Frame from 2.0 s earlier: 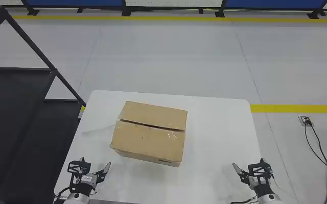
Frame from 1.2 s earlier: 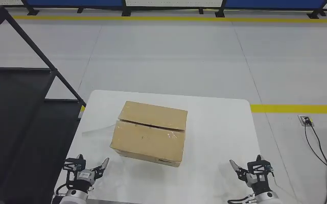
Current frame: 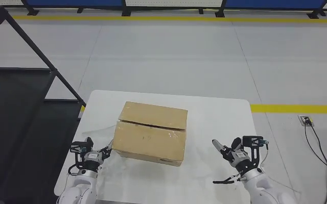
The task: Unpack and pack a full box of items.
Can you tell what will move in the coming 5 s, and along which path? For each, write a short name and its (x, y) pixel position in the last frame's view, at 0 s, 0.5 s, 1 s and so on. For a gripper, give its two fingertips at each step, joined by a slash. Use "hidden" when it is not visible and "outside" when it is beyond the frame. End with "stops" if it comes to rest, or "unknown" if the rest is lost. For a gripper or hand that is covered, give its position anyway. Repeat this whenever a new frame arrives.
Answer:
robot's left gripper: (87, 139)/(116, 140) (90, 141)/(119, 144) (78, 144)/(107, 141) (76, 145)/(105, 141) (81, 140)/(108, 139) (100, 151)/(122, 172) (103, 153)/(126, 172) (102, 152)/(126, 171) (103, 153)/(127, 172) (101, 155)/(125, 174) (97, 154)/(122, 173)
robot's right gripper: (212, 141)/(237, 140) (208, 141)/(224, 141) (195, 135)/(209, 134) (184, 137)/(190, 133) (198, 166)/(192, 150) (183, 168)/(187, 159) (185, 145)/(187, 150) (179, 114)/(178, 134) (178, 87)/(178, 106) (168, 79)/(179, 98) (163, 77)/(172, 96)

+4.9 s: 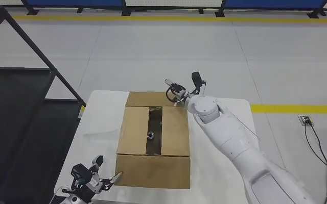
robot's left gripper: (99, 155)/(123, 174) (88, 150)/(113, 166) (89, 151)/(115, 167) (91, 150)/(117, 166) (93, 141)/(122, 152) (86, 144)/(116, 155) (86, 144)/(116, 155) (86, 144)/(116, 155) (86, 144)/(116, 155) (84, 143)/(116, 154) (90, 144)/(121, 157)
robot's right gripper: (166, 79)/(177, 98) (145, 109)/(157, 123) (138, 118)/(151, 132) (132, 108)/(140, 125) (121, 113)/(128, 128) (128, 102)/(140, 112) (129, 100)/(139, 113) (129, 100)/(139, 113) (129, 100)/(139, 113) (132, 100)/(143, 113) (135, 113)/(149, 126)

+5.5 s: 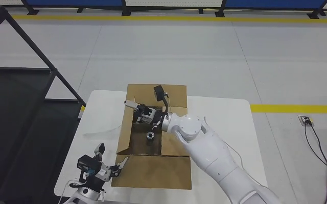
robot's left gripper: (100, 143)/(130, 158) (86, 139)/(119, 144) (74, 145)/(105, 146) (75, 147)/(105, 147) (74, 147)/(104, 147) (76, 148)/(105, 149) (76, 148)/(105, 149) (77, 148)/(106, 149) (80, 150)/(110, 150) (102, 158)/(138, 168) (120, 149)/(154, 159)
robot's right gripper: (126, 101)/(133, 116) (116, 102)/(123, 116) (133, 94)/(137, 105) (141, 92)/(143, 103) (144, 92)/(145, 103) (144, 89)/(145, 99) (144, 89)/(145, 99) (145, 94)/(146, 101) (176, 119)/(169, 112) (229, 143)/(212, 130) (237, 151)/(219, 136)

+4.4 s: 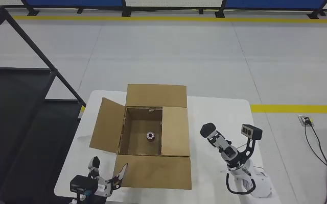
robot's left gripper: (92, 157)/(128, 165) (120, 149)/(154, 159) (136, 137)/(166, 150) (154, 137)/(178, 149) (163, 139)/(182, 153) (173, 129)/(196, 144) (195, 132)/(221, 149) (201, 139)/(227, 156) (186, 129)/(215, 150) (101, 139)/(122, 149) (81, 156)/(99, 169)
robot's right gripper: (219, 138)/(203, 125) (237, 151)/(219, 136) (272, 146)/(243, 128) (298, 145)/(264, 128) (299, 146)/(266, 128) (304, 147)/(270, 128) (316, 145)/(280, 127) (318, 141)/(282, 125) (307, 133)/(271, 116) (214, 135)/(209, 116) (171, 137)/(183, 120)

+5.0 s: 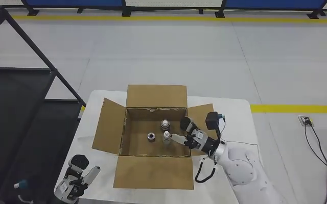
small white bottle: (167, 138) (167, 138) (167, 138) (169, 133) (175, 123) (208, 132) (240, 143) (239, 143) hidden (239, 143) (239, 143)
robot's left gripper: (81, 156)/(99, 169) (76, 154)/(90, 162) (69, 154)/(80, 160) stops
robot's right gripper: (171, 137)/(183, 120) (151, 146)/(171, 125) (152, 146)/(172, 127) (159, 141)/(171, 132) (166, 126)/(171, 122) (237, 122)/(245, 123) (238, 139)/(245, 139) (236, 127)/(266, 129) (162, 129)/(189, 108) (150, 133)/(172, 117) (155, 131)/(175, 120)

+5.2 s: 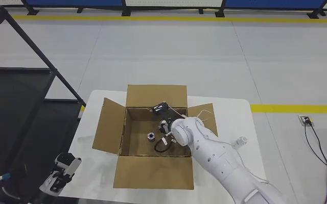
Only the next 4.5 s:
blue spray can: (165, 126) (162, 120) (229, 134) (241, 160) (240, 159) stops
small metal cylinder: (151, 137) (151, 137) (151, 137) (151, 137) (151, 137) (151, 137) (151, 137) hidden (151, 137) (147, 131)
robot's left gripper: (69, 154)/(80, 160) (69, 154)/(80, 160) (69, 154)/(80, 160) (69, 154)/(80, 160) (69, 154)/(80, 160) (69, 154)/(80, 160) (65, 154)/(75, 158) (51, 156)/(57, 157) stops
robot's right gripper: (158, 128)/(169, 121) (158, 119)/(165, 115) (226, 132)/(235, 132) (239, 156)/(246, 158) (235, 155)/(250, 158) (230, 136)/(265, 139) (145, 149)/(171, 123) (137, 140)/(158, 121) (141, 141)/(161, 126) (146, 136)/(150, 133)

